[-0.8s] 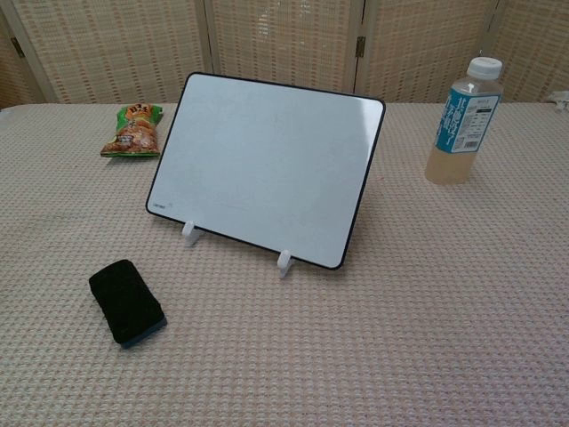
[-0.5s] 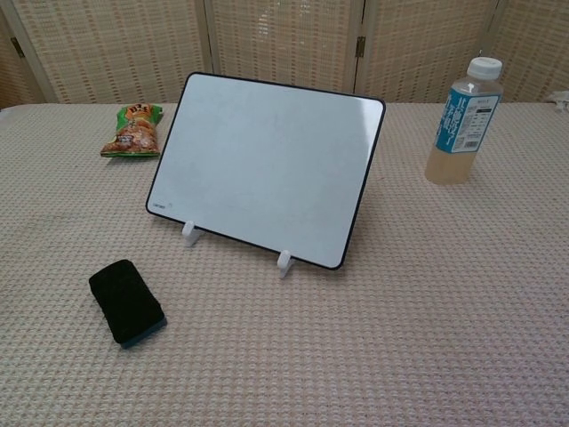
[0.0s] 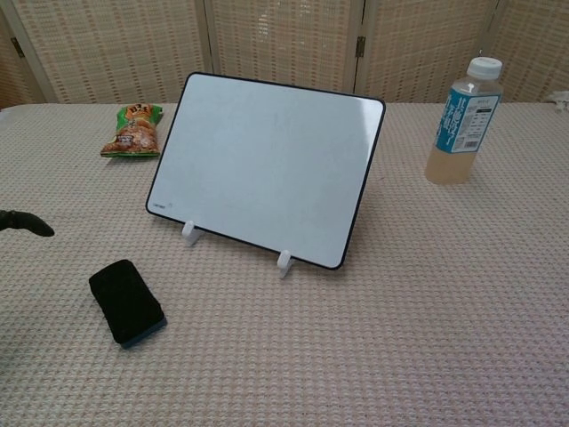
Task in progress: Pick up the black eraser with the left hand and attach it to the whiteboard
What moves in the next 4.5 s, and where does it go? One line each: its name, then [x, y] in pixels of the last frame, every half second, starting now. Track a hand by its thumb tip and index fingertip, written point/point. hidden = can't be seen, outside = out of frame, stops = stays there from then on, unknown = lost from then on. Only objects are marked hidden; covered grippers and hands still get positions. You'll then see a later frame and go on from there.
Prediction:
black eraser: [127, 302] [127, 302] [127, 302] [127, 301] [138, 277] [179, 222] [222, 182] [239, 163] [246, 161] [247, 161]
left robot hand: [0, 316]/[52, 234] [52, 316]/[114, 267] [89, 318]/[155, 274] [101, 313]/[150, 278] [121, 288]/[154, 257] [165, 236]/[186, 201] [213, 198]/[225, 161] [234, 179]/[242, 146] [244, 179]/[259, 132] [189, 191]/[211, 111]

